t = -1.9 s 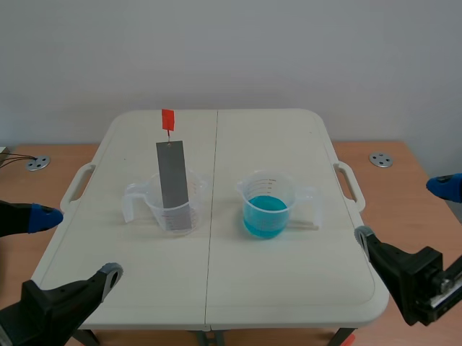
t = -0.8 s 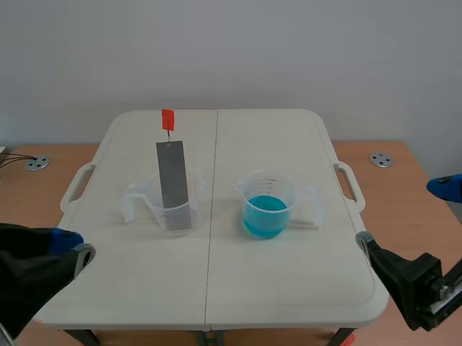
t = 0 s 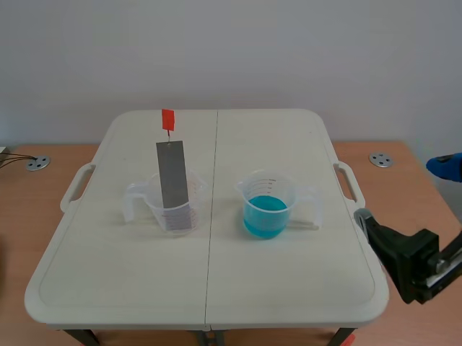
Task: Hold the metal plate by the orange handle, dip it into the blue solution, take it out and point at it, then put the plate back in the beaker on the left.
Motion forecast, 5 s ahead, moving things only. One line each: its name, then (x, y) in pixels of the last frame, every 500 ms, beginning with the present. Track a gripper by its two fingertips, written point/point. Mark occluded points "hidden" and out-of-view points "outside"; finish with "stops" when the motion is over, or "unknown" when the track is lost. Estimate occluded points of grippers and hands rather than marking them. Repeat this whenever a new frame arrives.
metal plate with orange handle: (173, 180) (173, 180) (173, 180) (173, 180) (173, 180) (173, 180) (173, 180) (173, 180) (173, 180) (170, 176) (166, 169)
robot's right gripper: (371, 210)/(440, 167) (320, 153)/(380, 123) (249, 136)/(303, 117) (199, 148)/(248, 132) (155, 126)/(205, 111) (143, 133)/(192, 119) (145, 128)/(187, 115) (146, 125)/(180, 114) (153, 121)/(171, 115) (164, 128)/(165, 128) (154, 118)/(154, 117)

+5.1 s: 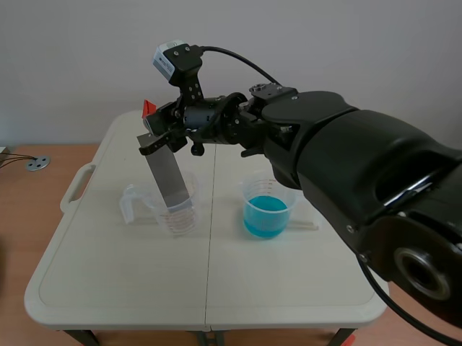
metal plate with orange handle: (165, 168) (152, 165) (148, 146) (166, 117) (191, 99) (222, 86) (258, 95) (277, 107) (285, 104) (284, 104) (281, 104)
robot's left gripper: outside outside outside outside outside outside outside (91, 238)/(91, 238) (182, 195)/(182, 195) (212, 180)/(212, 180) (230, 159)/(230, 159)
robot's right gripper: (150, 118)/(151, 117) (136, 119)/(137, 119) (144, 95)/(145, 95) (163, 61)/(164, 61) (192, 39)/(193, 38) (229, 22)/(231, 22) (268, 35)/(269, 35) (290, 49)/(291, 48) (301, 45)/(302, 44) stops

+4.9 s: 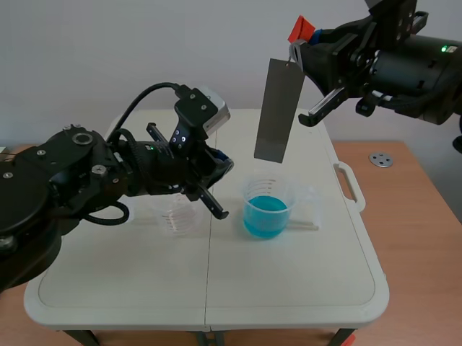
metal plate with orange handle: (281, 104) (282, 104) (282, 104) (282, 115) (279, 119) (271, 143) (271, 159) (271, 176) (271, 186) stops
robot's left gripper: (227, 164)/(227, 164) (242, 163)/(242, 163) (240, 161)/(240, 161) (100, 161)/(100, 161) outside outside outside outside outside stops
robot's right gripper: (301, 45)/(302, 44) (301, 45)/(302, 44) (301, 45)/(302, 44) (299, 58)/(300, 58) (298, 63)/(299, 62) (291, 93)/(292, 92) (280, 123)/(281, 123) (284, 152)/(284, 151) (284, 156)/(285, 155) stops

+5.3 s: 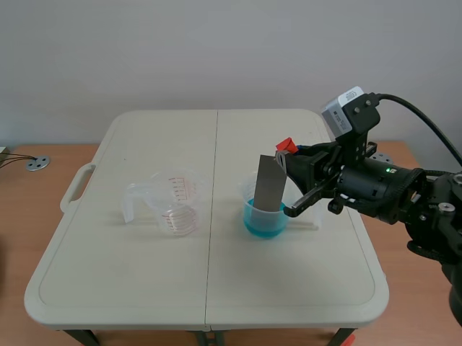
metal plate with orange handle: (271, 186) (271, 186) (270, 181) (269, 161) (270, 135) (272, 109) (271, 103) (269, 105) stops
robot's left gripper: outside outside outside outside outside (8, 231)/(8, 231) (112, 181)/(112, 181) (199, 162)/(199, 162) (228, 156)/(228, 156) stops
robot's right gripper: (284, 156)/(285, 156) (284, 156)/(285, 156) (285, 154)/(285, 154) (282, 123)/(283, 122) (291, 89)/(292, 88) (290, 57)/(291, 57) (289, 45)/(290, 44) stops

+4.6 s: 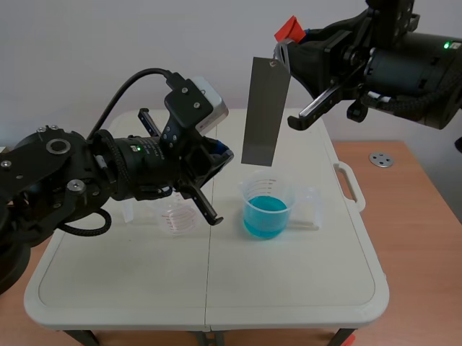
metal plate with orange handle: (266, 105) (267, 105) (268, 105) (263, 102) (236, 86) (210, 70) (184, 61) (164, 80) (143, 100) (144, 108) (154, 126)
robot's left gripper: (226, 156)/(226, 156) (224, 158)/(224, 158) (125, 156)/(125, 156) outside outside outside outside outside outside outside outside
robot's right gripper: (287, 46)/(288, 46) (287, 47)/(288, 46) (287, 48)/(288, 48) (287, 48)/(288, 48) (272, 32)/(273, 31) outside outside (163, 17)/(164, 17) (142, 40)/(143, 40) (142, 41)/(143, 41) (153, 73)/(153, 73)

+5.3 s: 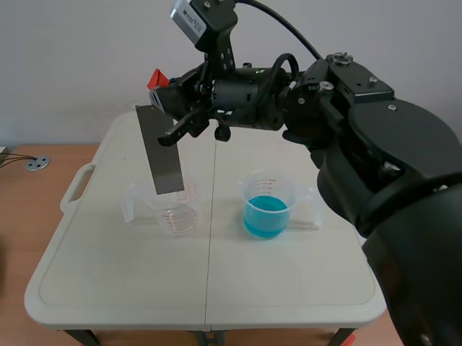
metal plate with orange handle: (161, 143) (169, 167) (171, 179) stops
robot's left gripper: outside outside outside outside outside outside outside outside outside/(54, 166) (80, 110)/(141, 157) (122, 138)/(178, 193)
robot's right gripper: (160, 94)/(160, 94) (171, 126)/(172, 126) (177, 143)/(177, 142) (178, 145)/(179, 145) (177, 147)/(181, 144) (158, 157)/(196, 131) (178, 143)/(223, 118) (221, 146)/(266, 115) (267, 167)/(316, 127) (306, 207)/(357, 162) (327, 234)/(381, 186)

